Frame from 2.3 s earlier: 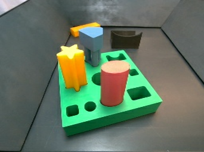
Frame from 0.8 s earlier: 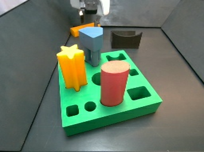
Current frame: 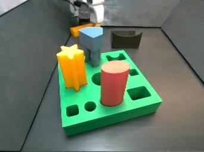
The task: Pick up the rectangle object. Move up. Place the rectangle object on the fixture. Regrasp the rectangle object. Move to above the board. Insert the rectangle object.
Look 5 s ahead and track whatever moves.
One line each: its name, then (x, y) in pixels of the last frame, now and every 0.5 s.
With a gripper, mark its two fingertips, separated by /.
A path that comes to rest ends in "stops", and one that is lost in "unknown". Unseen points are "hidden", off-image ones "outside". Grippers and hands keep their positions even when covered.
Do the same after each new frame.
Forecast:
orange rectangular block: (85, 30) (85, 30) (86, 30) (86, 29) (86, 24) (86, 15) (86, 7) (89, 4) (91, 1) (104, 1) (117, 1)
gripper: (92, 34)/(81, 29) (91, 35)/(82, 30) (89, 33)/(85, 30) (90, 32)/(86, 30) (90, 29)/(86, 26) (90, 18)/(85, 16) (89, 6)/(84, 4) outside outside outside (123, 1)/(113, 2)

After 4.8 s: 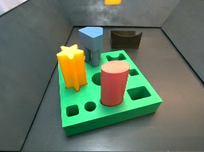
orange rectangular block: (113, 1) (122, 2) (129, 2) (128, 5) (128, 14) (128, 25) (128, 27) (128, 29) (128, 30) stops
gripper: outside/(109, 0) (129, 4)/(119, 5) (136, 4)/(126, 5) (135, 4)/(125, 5) (133, 18)/(124, 18) (132, 33)/(124, 33) (132, 33)/(124, 33) (139, 29)/(119, 29) (143, 13)/(121, 13) (149, 1)/outside outside

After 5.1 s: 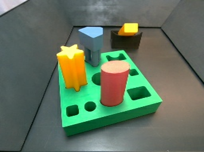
orange rectangular block: (128, 32) (128, 32) (128, 32) (128, 32) (128, 32) (128, 32) (128, 32) (128, 32) (128, 28) (129, 21) hidden
gripper: outside outside outside outside outside outside (144, 6)/(121, 5) (141, 22)/(120, 23) (134, 31)/(125, 31) (136, 16)/(126, 17) outside

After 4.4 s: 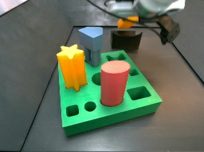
orange rectangular block: (129, 21) hidden hidden hidden (113, 1) (101, 4) (98, 7) (105, 10) (117, 15) (130, 19) (143, 20)
gripper: (135, 19)/(126, 20) (137, 2)/(127, 3) outside outside outside outside outside outside outside outside outside

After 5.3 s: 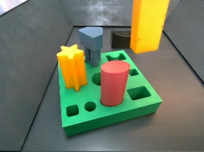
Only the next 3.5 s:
orange rectangular block: (149, 22) (157, 36) (154, 51) (149, 62) (145, 67) (141, 72) (137, 78) (137, 77)
green board with holes: (105, 92) (105, 92) (105, 92) (105, 92) (102, 92) (100, 93) (98, 94) (97, 93)
yellow star peg: (72, 68) (72, 68) (72, 68) (72, 68) (70, 68) (67, 68) (65, 68) (65, 68)
red cylinder peg: (114, 83) (114, 83) (114, 83) (114, 83) (110, 84) (107, 85) (103, 86) (104, 84)
blue three-prong peg: (91, 45) (91, 45) (91, 45) (91, 45) (90, 46) (89, 46) (88, 47) (87, 46)
gripper: outside (163, 21)/(144, 25) (163, 37)/(146, 42) (157, 49)/(140, 54) (147, 61)/(130, 65) (144, 70)/(127, 74) (145, 70)/(128, 74) (145, 71)/(128, 74)

